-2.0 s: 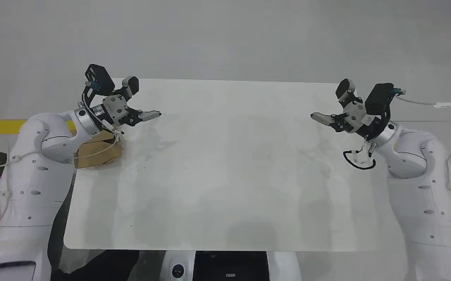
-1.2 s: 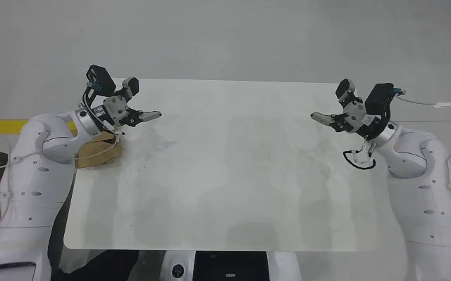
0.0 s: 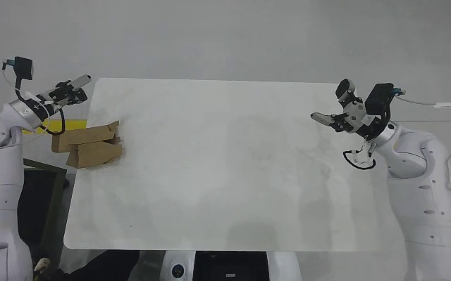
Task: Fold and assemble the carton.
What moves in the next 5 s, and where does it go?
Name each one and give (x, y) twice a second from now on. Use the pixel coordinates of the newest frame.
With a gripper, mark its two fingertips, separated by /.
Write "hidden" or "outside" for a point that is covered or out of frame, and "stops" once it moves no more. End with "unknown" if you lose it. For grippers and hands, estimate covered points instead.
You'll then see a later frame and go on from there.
brown cardboard carton: (89, 144) (89, 144) (89, 144) (89, 144) (90, 143) (101, 131) (124, 104) (161, 99) (209, 108) (227, 138) (233, 161)
robot's left gripper: (83, 91)/(89, 77) (42, 103)/(55, 83) (25, 129)/(44, 111) (48, 150)/(63, 134) (56, 149)/(67, 137) (63, 126)/(63, 126) (77, 91)/(77, 91) (133, 75)/(133, 75) (177, 86)/(177, 86) (201, 114)/(201, 114) (212, 135)/(212, 135)
robot's right gripper: (311, 117)/(336, 83) (311, 117)/(336, 83) (311, 117)/(336, 83) (311, 117)/(336, 83) (311, 117)/(336, 83) (311, 117)/(336, 83) (311, 117)/(336, 83) (311, 117)/(336, 83) (311, 117)/(336, 83) (295, 129)/(306, 101) (269, 147)/(264, 115)

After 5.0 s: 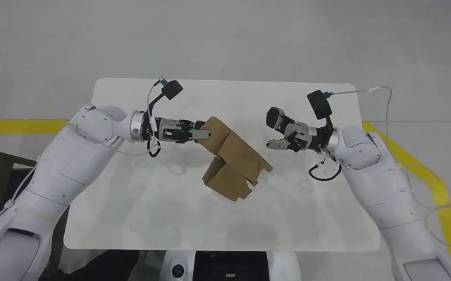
brown cardboard carton: (233, 161) (235, 166) (232, 161) (233, 166) (235, 171) (235, 158) (235, 144) (235, 132) (236, 123) (237, 119) (233, 130)
robot's left gripper: (212, 135)/(212, 135) (214, 141)/(214, 141) (210, 136)/(210, 136) (214, 144)/(214, 144) (217, 148)/(217, 149) (215, 146)/(215, 147) (201, 100)/(201, 125) (204, 116)/(207, 144) (202, 126)/(207, 152) (209, 136)/(212, 149) (210, 142)/(210, 142)
robot's right gripper: (269, 147)/(264, 115) (252, 158)/(247, 127) (252, 158)/(247, 127) (243, 169)/(238, 137) (231, 175)/(225, 148) (222, 167)/(222, 166) (229, 149)/(229, 149) (238, 115)/(238, 114) (241, 107)/(241, 107) (243, 104)/(243, 103) (242, 109)/(242, 103)

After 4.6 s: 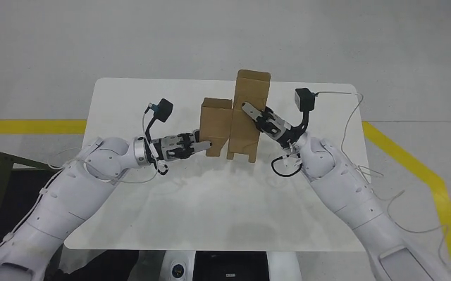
brown cardboard carton: (237, 118) (232, 133) (228, 147) (225, 159) (226, 162) (227, 151) (226, 131) (227, 124) stops
robot's left gripper: (210, 138)/(212, 146) (209, 145)/(209, 145) (197, 163)/(197, 163) (196, 175)/(196, 175) (195, 176)/(195, 176) (182, 142)/(185, 157) (188, 132)/(194, 150) (190, 131)/(192, 145) (191, 128)/(190, 142) (191, 127)/(194, 134) (192, 126)/(195, 127)
robot's right gripper: (243, 104)/(243, 103) (244, 115)/(244, 103) (262, 138)/(254, 118) (247, 149)/(242, 141) (243, 151)/(243, 151) (250, 140)/(250, 140) (247, 122)/(247, 122) (248, 119)/(248, 119) (247, 121)/(247, 120) stops

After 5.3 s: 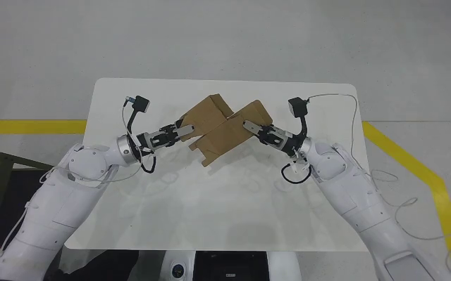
brown cardboard carton: (223, 127) (219, 124) (212, 128) (204, 145) (207, 152) (211, 158) (213, 160) (216, 160) (220, 161) (222, 160) (223, 157)
robot's left gripper: (192, 127)/(194, 128) (193, 128)/(193, 128) (188, 129)/(188, 129) (193, 147)/(193, 147) (199, 155)/(199, 155) (200, 159)/(200, 159) (200, 161)/(200, 161) (199, 163)/(199, 163) (200, 165)/(200, 165) (200, 161)/(200, 168) (196, 152)/(186, 168)
robot's right gripper: (243, 122)/(243, 122) (243, 123)/(243, 123) (260, 134)/(259, 121) (245, 147)/(236, 139) (229, 159)/(224, 151) (231, 154)/(227, 145) (222, 156)/(219, 150) (220, 157)/(218, 152) (216, 160)/(214, 157) (214, 159)/(213, 159) (216, 156)/(216, 156)

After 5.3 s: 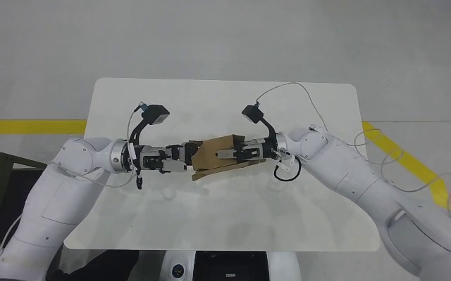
brown cardboard carton: (223, 155) (221, 155) (220, 154) (225, 153) (222, 160) (224, 160) (228, 151) (226, 141) (225, 138) (235, 141) (235, 147)
robot's left gripper: (199, 154)/(184, 168) (210, 158)/(195, 173) (215, 160)/(202, 178) (203, 154)/(193, 169) (200, 149)/(194, 162) (204, 147)/(197, 161) (206, 155)/(197, 171) (209, 164)/(200, 181) (211, 165)/(203, 181) (190, 144)/(187, 159) (182, 146)/(191, 157)
robot's right gripper: (216, 154)/(216, 154) (213, 154)/(213, 154) (211, 155)/(211, 154) (219, 151)/(219, 150) (219, 160)/(219, 160) (216, 165)/(216, 165) (224, 151)/(224, 151) (224, 139)/(224, 139) (220, 138)/(220, 138) (232, 141)/(232, 141) (233, 148)/(232, 147)

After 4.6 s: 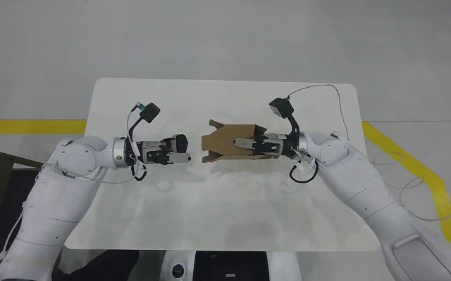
brown cardboard carton: (237, 142) (235, 148) (228, 150) (221, 154) (218, 155) (216, 156) (214, 157) (216, 152) (224, 142) (222, 142) (218, 146)
robot's left gripper: (187, 144)/(189, 159) (181, 146)/(192, 156) (188, 146)/(198, 157) (189, 145)/(197, 154) (189, 144)/(198, 152) (187, 141)/(195, 148) (188, 142)/(195, 148) (189, 143)/(196, 148) (185, 145)/(194, 152) (189, 147)/(198, 157) (192, 147)/(201, 157)
robot's right gripper: (233, 141)/(233, 141) (231, 148)/(231, 148) (224, 151)/(223, 151) (217, 155)/(217, 155) (214, 157)/(214, 157) (212, 159)/(212, 159) (210, 161)/(210, 161) (210, 161)/(210, 160) (221, 145)/(221, 145) (218, 145)/(218, 145) (213, 152)/(213, 151)

